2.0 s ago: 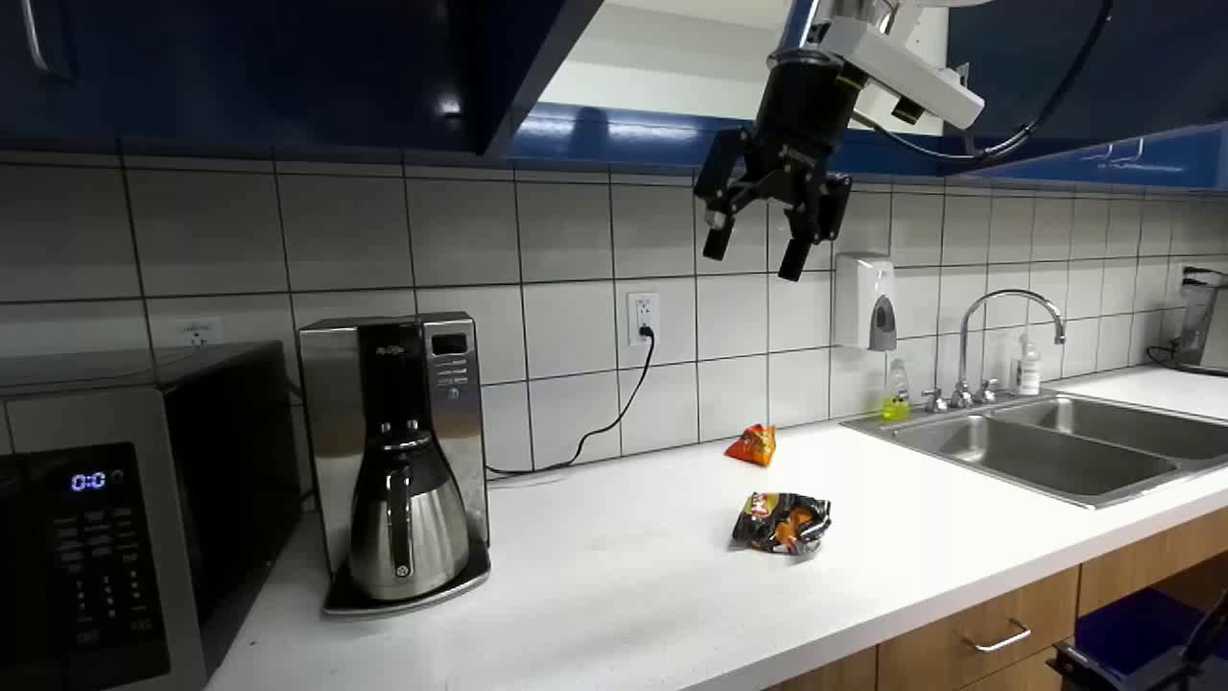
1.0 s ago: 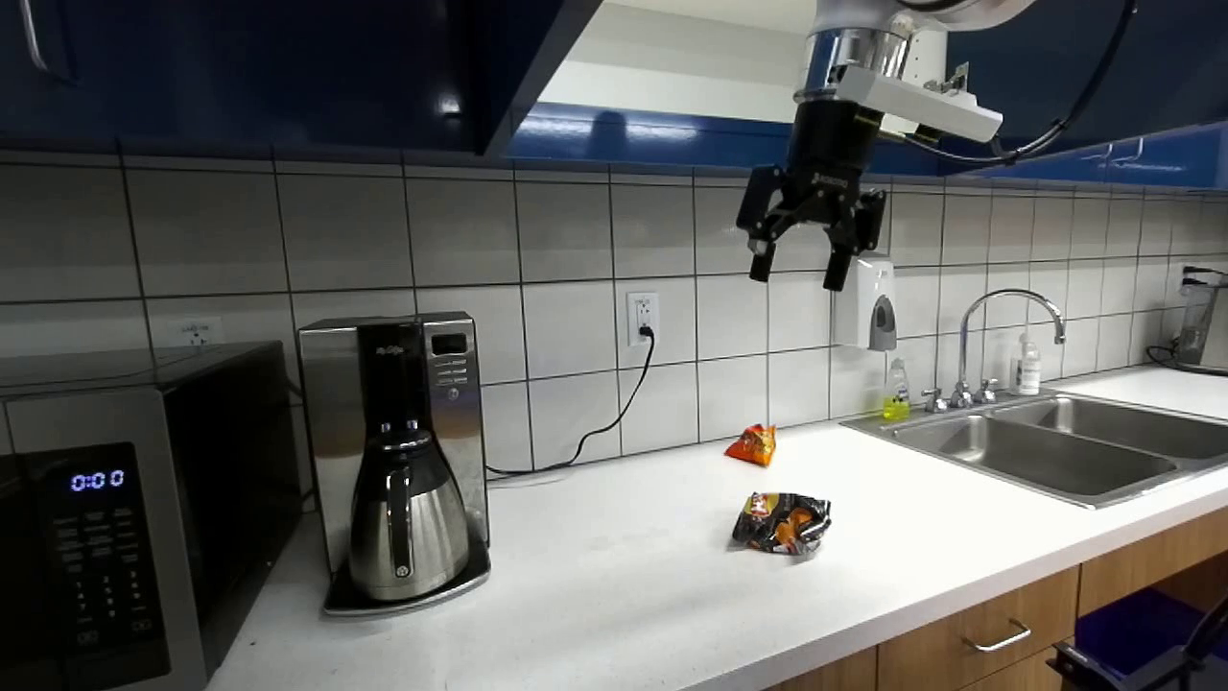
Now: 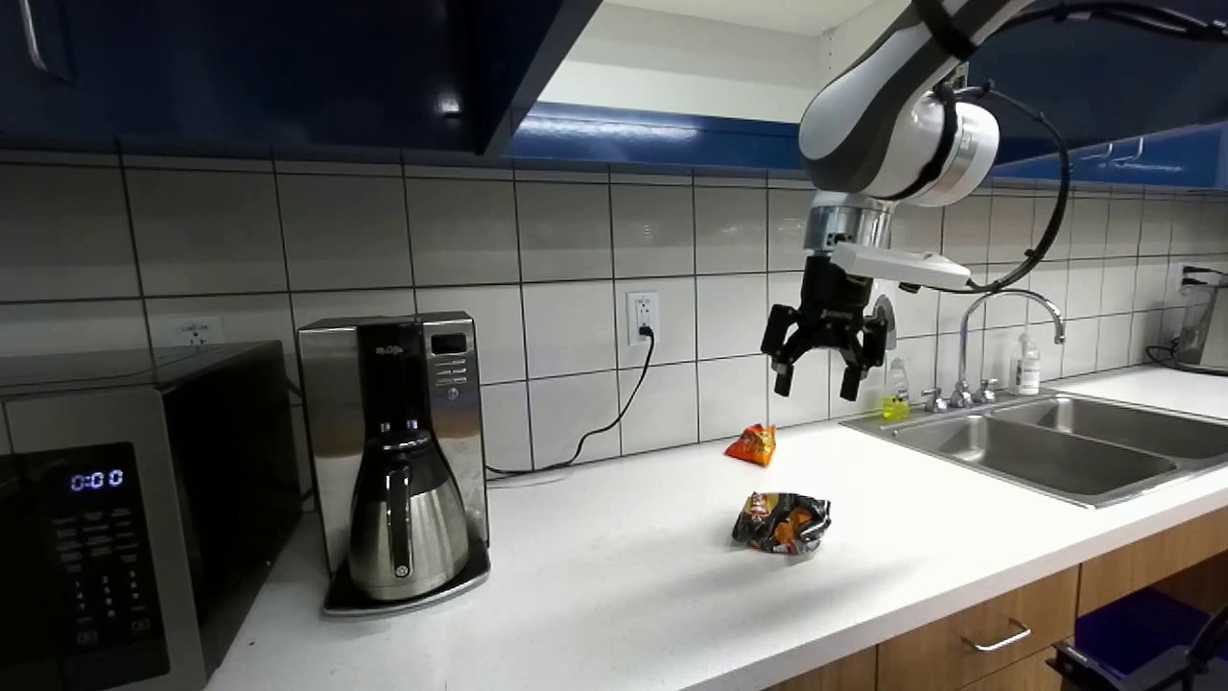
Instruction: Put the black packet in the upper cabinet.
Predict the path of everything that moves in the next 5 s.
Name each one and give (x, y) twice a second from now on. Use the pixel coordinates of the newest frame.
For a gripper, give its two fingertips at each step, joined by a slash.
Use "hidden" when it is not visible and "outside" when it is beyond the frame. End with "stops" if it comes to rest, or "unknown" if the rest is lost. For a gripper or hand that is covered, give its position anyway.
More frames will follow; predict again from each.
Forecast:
gripper: (844, 397)/(785, 395) (845, 432)/(792, 433) (826, 454)/(781, 458) (802, 461)/(764, 469) (800, 473)/(769, 485) (798, 483)/(774, 498) (796, 488)/(777, 505) (794, 494)/(776, 511) (792, 495)/(774, 513) (790, 504)/(778, 517) (787, 515)/(785, 516)

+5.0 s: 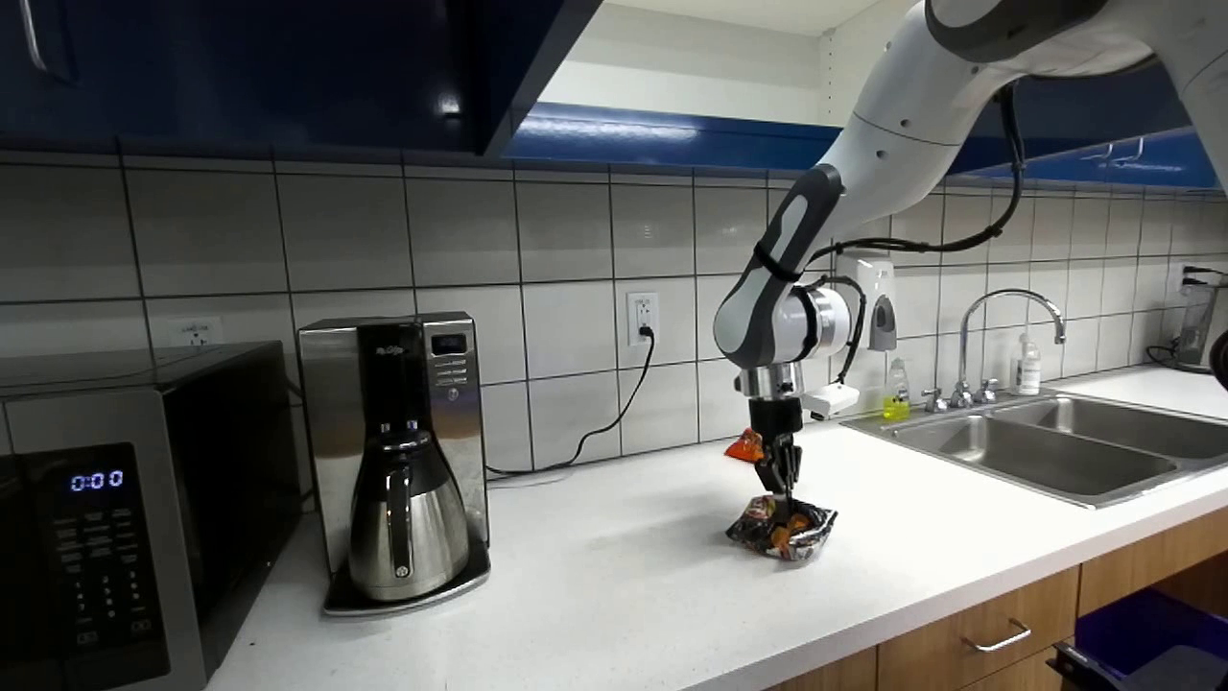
black snack packet: (781, 526) (777, 522) (750, 495) (749, 468) (761, 419) (752, 299) (715, 149) (690, 53) (685, 26) (686, 29) (688, 53)
gripper: (787, 515)/(785, 516) (783, 512)/(782, 512) (755, 488)/(755, 488) (749, 456)/(748, 456) (767, 413)/(767, 413) (760, 292)/(759, 292) (721, 133)/(720, 133) (696, 34)/(695, 34) (692, 1)/(691, 1) (688, 17)/(687, 17) (688, 39)/(688, 39)

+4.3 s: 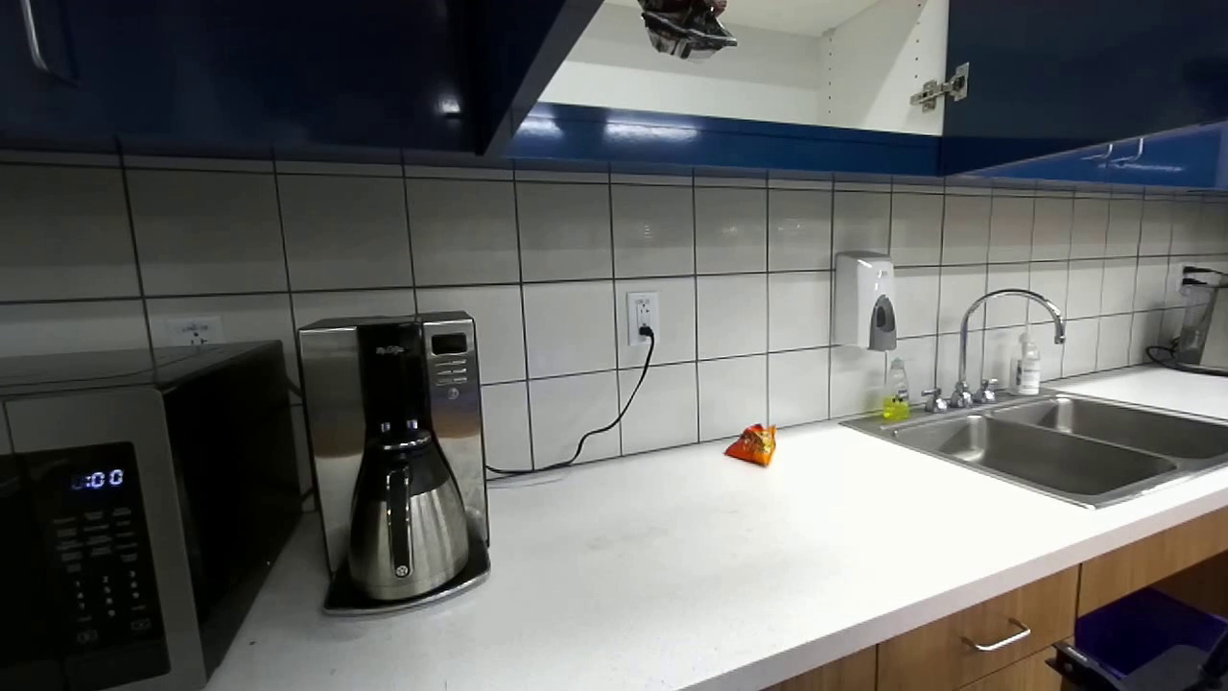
black snack packet: (685, 21) (687, 45) (689, 69) (689, 88) (688, 98) stops
gripper: (690, 8)/(690, 7) (687, 31)/(686, 31) (694, 60)/(693, 60) (694, 81)/(694, 81) (692, 91)/(690, 91) (706, 96)/(676, 92) (717, 85)/(666, 78) (716, 73)/(665, 64) (723, 43)/(670, 33) (737, 17)/(679, 4) (742, 25)/(681, 1)

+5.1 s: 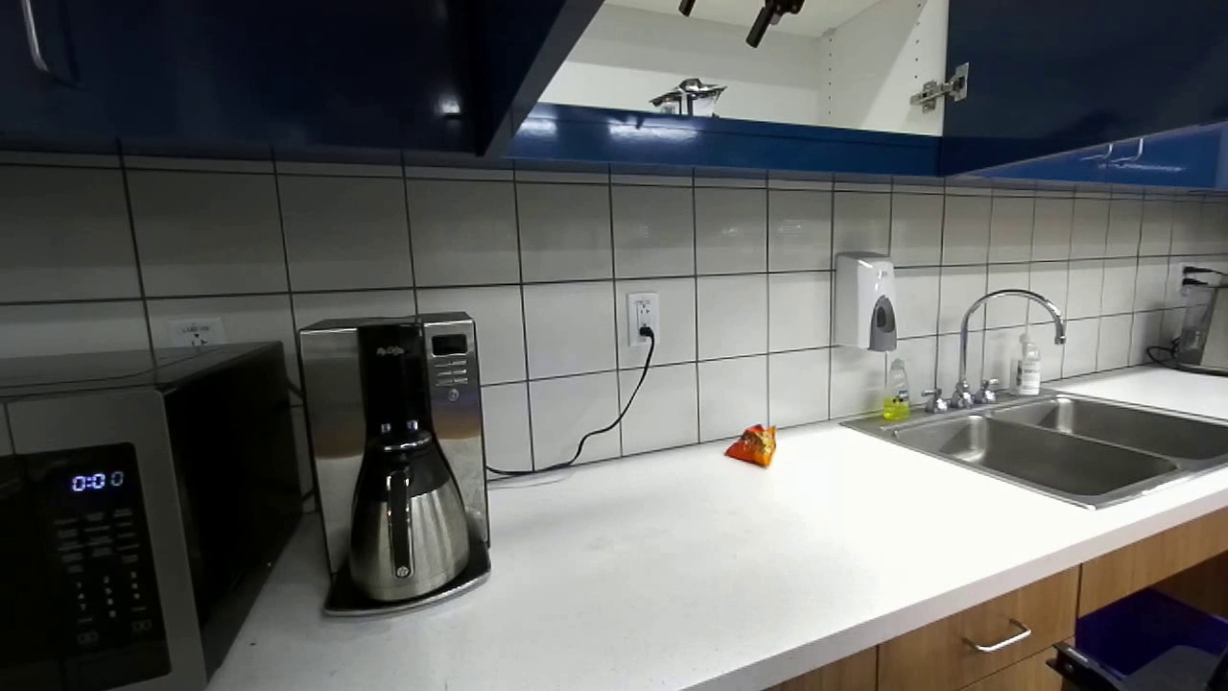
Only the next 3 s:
gripper: (748, 42)/(687, 15) (806, 99)/(742, 77) (843, 181)/(783, 164) (868, 269)/(808, 256) (878, 315)/(817, 305) (885, 339)/(823, 331) (885, 341)/(823, 333)

